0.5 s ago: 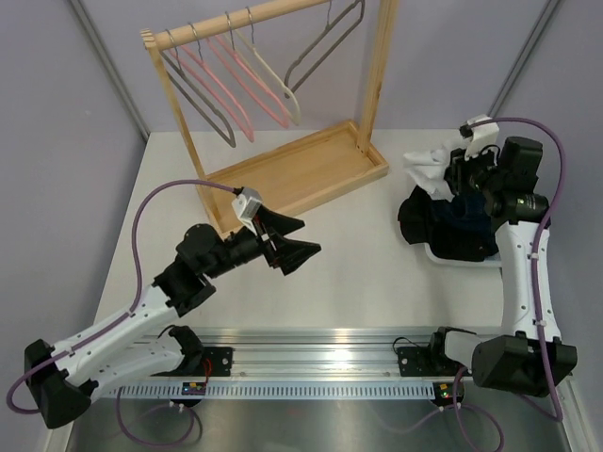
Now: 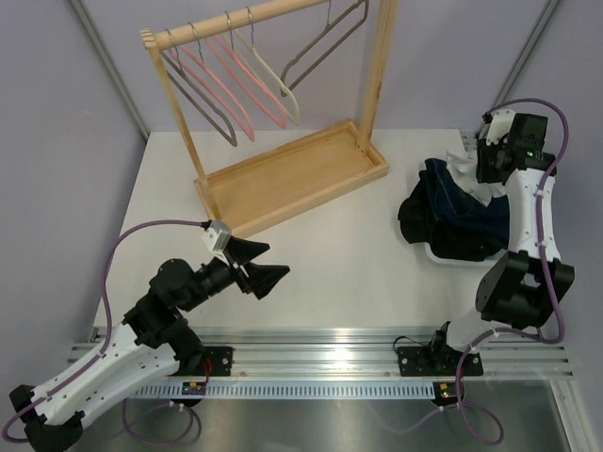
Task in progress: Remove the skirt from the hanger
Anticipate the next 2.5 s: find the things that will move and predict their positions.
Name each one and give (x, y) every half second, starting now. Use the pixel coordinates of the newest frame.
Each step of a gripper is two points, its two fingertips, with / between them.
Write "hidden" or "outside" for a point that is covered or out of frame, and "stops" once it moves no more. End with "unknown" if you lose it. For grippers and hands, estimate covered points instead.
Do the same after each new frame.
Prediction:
robot's left gripper: (270, 246)/(289, 266) (259, 256)/(280, 274) (261, 257)/(282, 275) (259, 257)/(280, 274) (254, 256)/(277, 274) (234, 255)/(260, 265)
robot's right gripper: (479, 176)/(490, 174) (467, 190)/(476, 189) (465, 197)/(483, 194) (456, 215)/(478, 210) (459, 206)/(487, 199) (456, 198)/(495, 190)

